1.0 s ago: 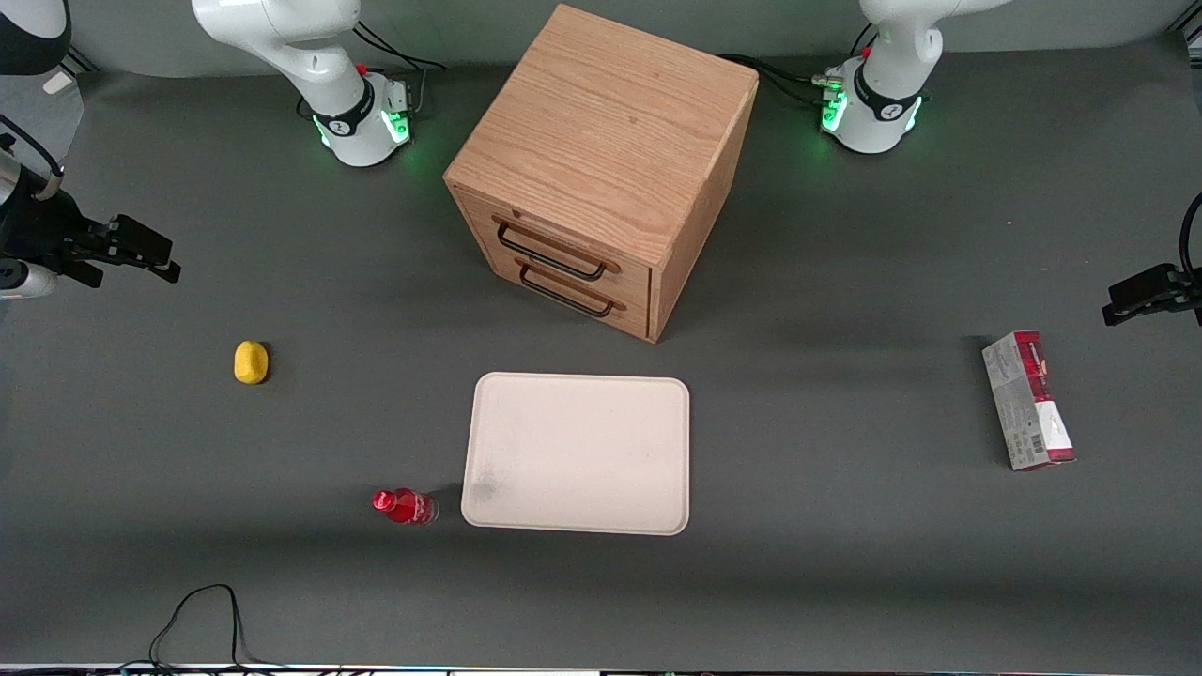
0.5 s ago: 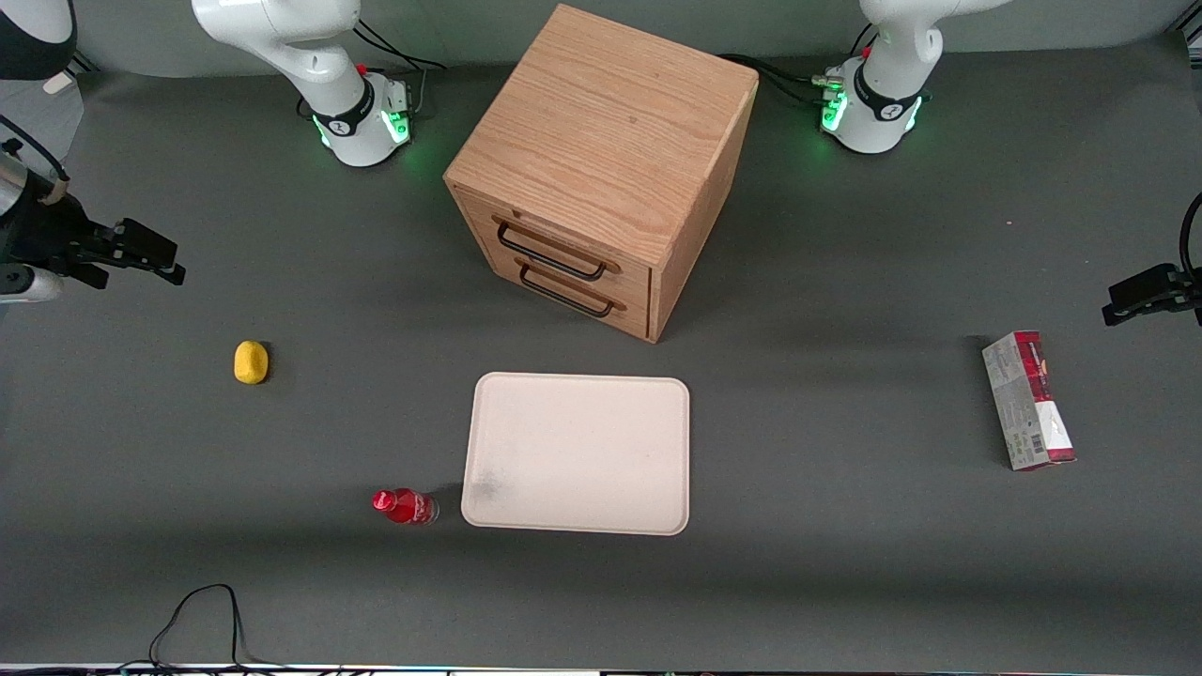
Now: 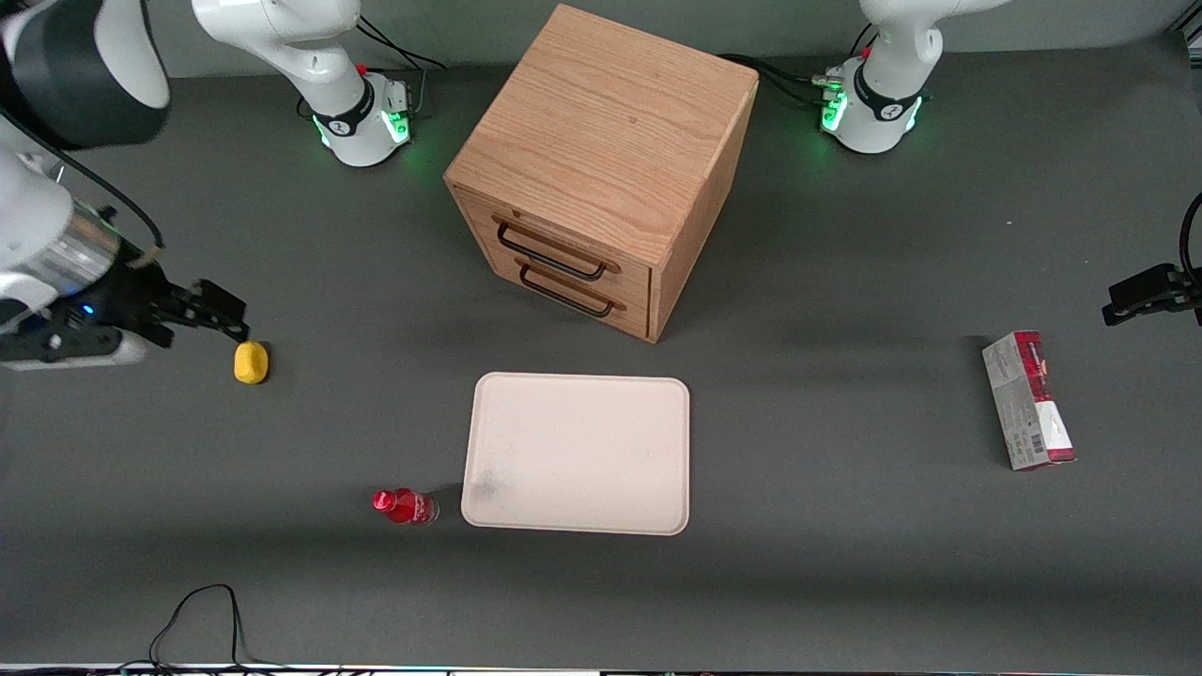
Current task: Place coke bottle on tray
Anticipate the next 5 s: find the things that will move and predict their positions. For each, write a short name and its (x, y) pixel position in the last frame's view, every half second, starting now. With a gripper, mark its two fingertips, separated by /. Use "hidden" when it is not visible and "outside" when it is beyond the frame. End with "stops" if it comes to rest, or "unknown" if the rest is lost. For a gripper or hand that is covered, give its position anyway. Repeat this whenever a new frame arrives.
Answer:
red coke bottle: (406, 507) (406, 507) (406, 507) (406, 507) (406, 507) (383, 501) (359, 430) (443, 412) (498, 407) stops
gripper: (177, 344)/(246, 339) (264, 452)/(330, 445) (342, 503)/(401, 497) (360, 511)/(416, 505) (383, 508)/(408, 505) (365, 504)/(389, 502) (311, 420)/(340, 419) (425, 389)/(452, 389) (476, 402)/(499, 403) (479, 403)/(501, 403) (463, 410)/(505, 409)

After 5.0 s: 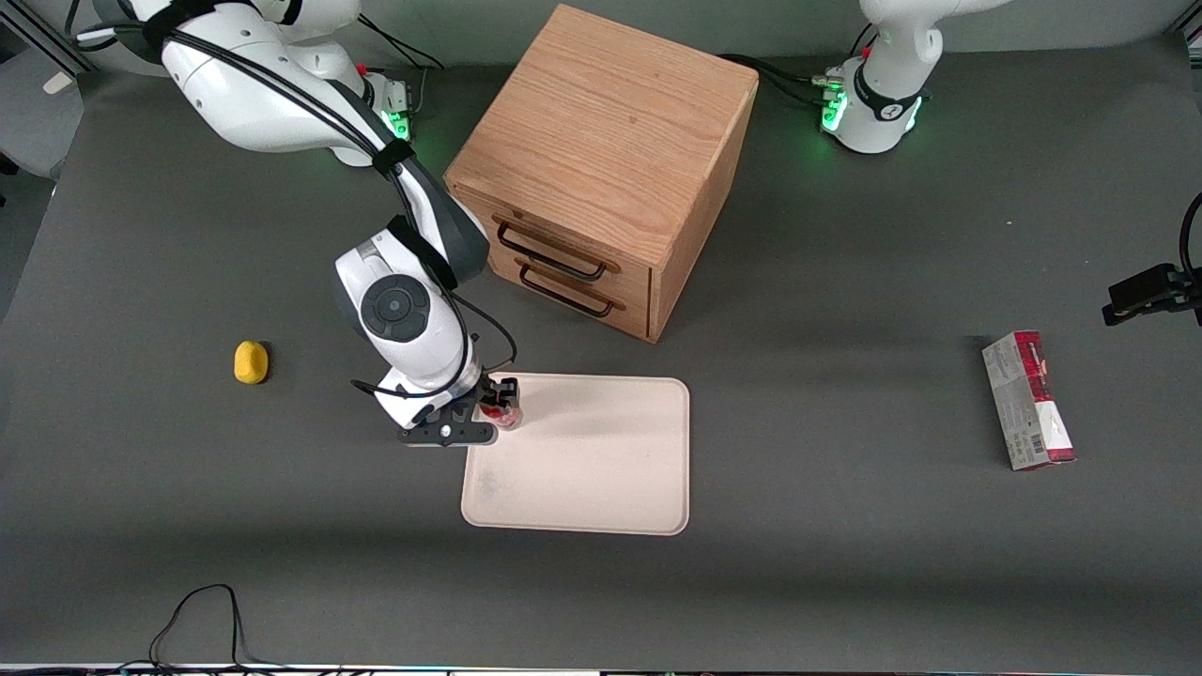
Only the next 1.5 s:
gripper: (465, 409)/(505, 409) (395, 410)/(457, 410) (172, 350)/(245, 345) (120, 283)/(189, 281)

